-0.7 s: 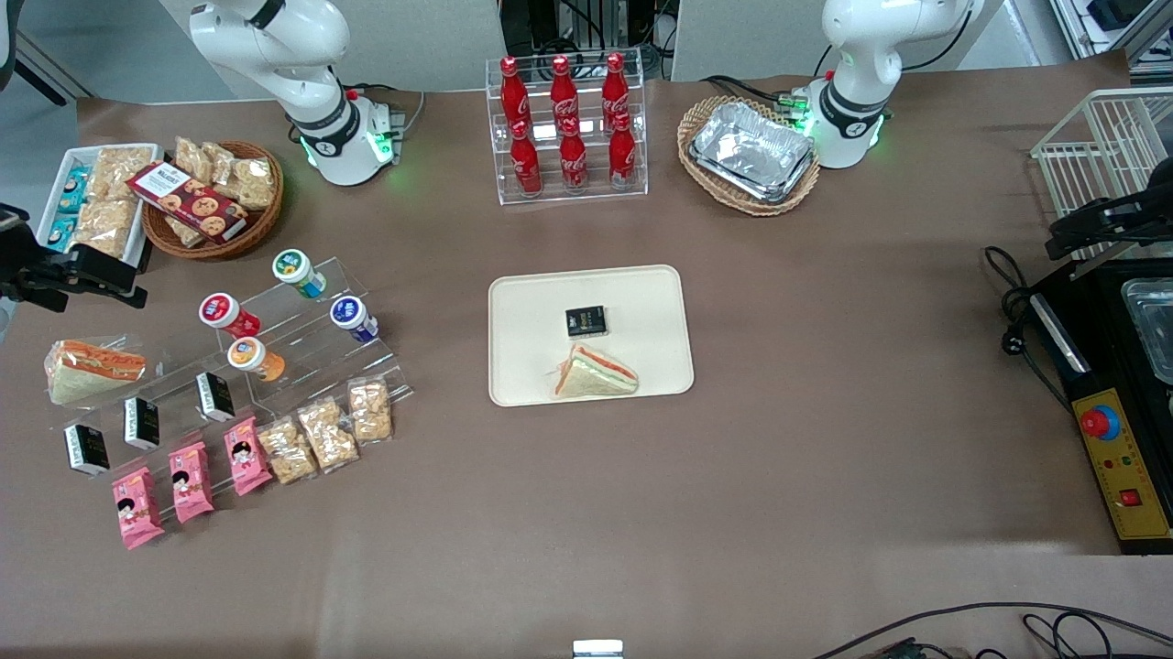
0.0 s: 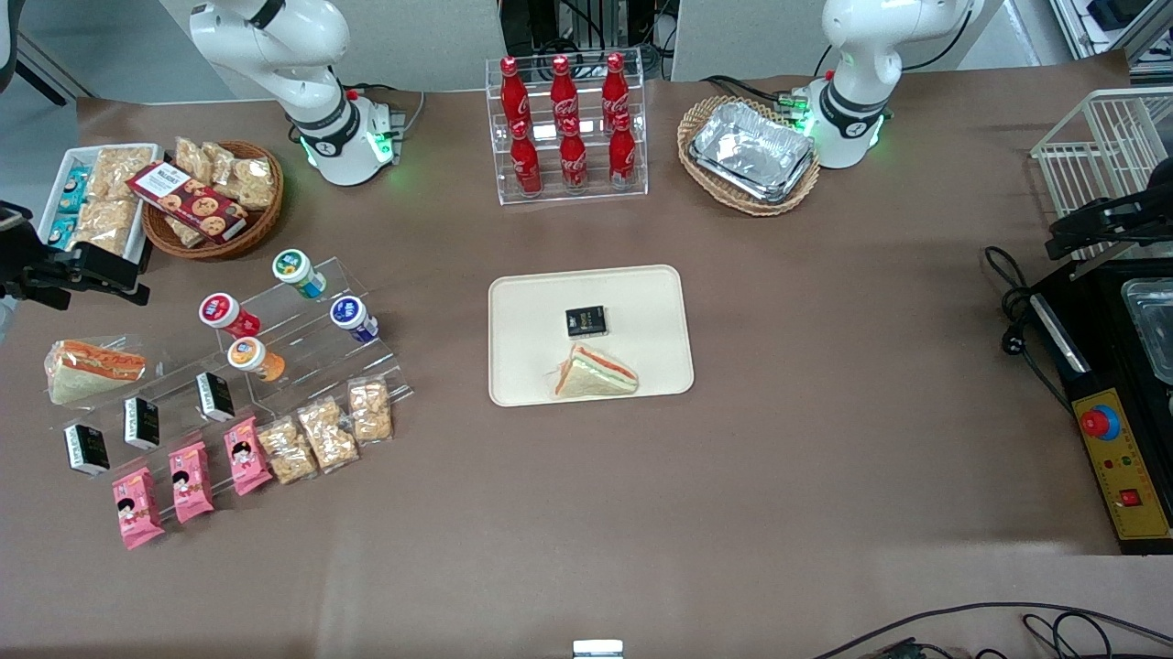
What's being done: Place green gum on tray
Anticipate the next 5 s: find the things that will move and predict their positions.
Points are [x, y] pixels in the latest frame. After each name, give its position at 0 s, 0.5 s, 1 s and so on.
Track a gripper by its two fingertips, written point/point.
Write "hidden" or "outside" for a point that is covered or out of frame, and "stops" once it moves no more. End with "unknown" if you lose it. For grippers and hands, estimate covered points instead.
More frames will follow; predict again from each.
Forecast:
green gum bottle: [299, 275] [299, 275] [299, 275] [299, 275] [299, 275] [299, 275] [299, 275] [296, 275] [288, 273] [307, 266] [414, 278]
gripper: [76, 302]/[147, 297] [110, 291]/[177, 284] [195, 277]/[255, 268] [256, 279]/[310, 269] [271, 281]/[322, 272] [274, 281]/[325, 271] [276, 280]/[319, 272] [281, 280]/[312, 274] [259, 274]/[293, 267] [280, 267]/[316, 259] [393, 272]/[427, 268]

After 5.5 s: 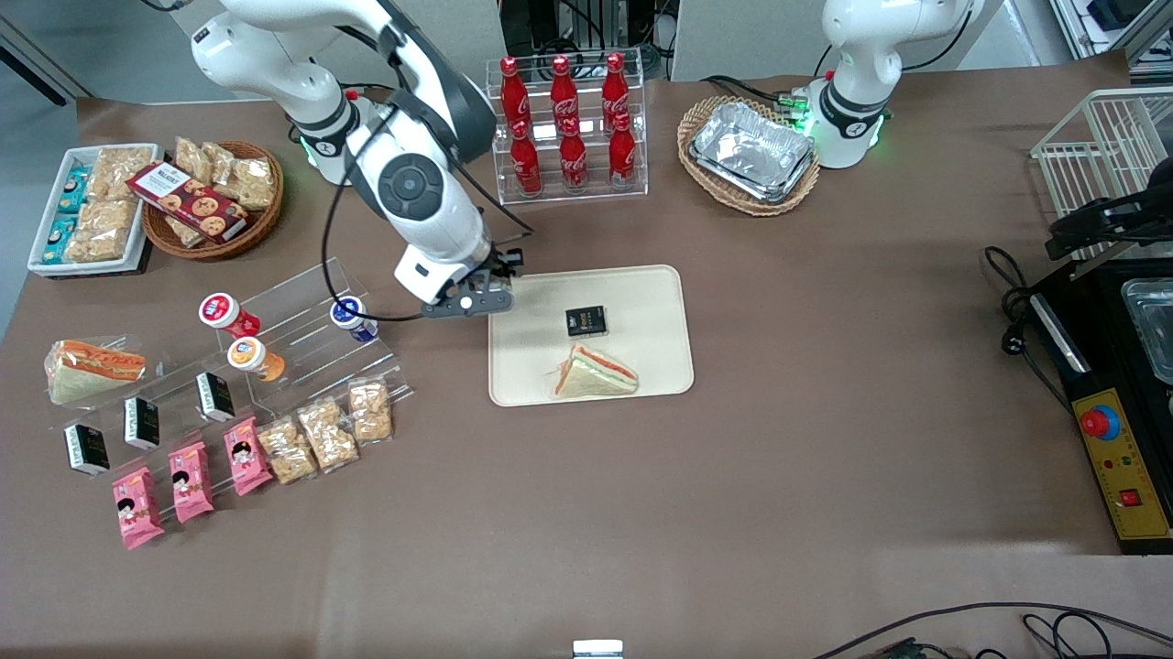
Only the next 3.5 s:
gripper: [477, 285]/[509, 281] [495, 307]/[525, 303] [496, 314]/[524, 310] [499, 319]/[528, 315] [480, 326]/[527, 322] [397, 342]/[448, 340] [296, 359]/[350, 362] [168, 359]/[226, 369]

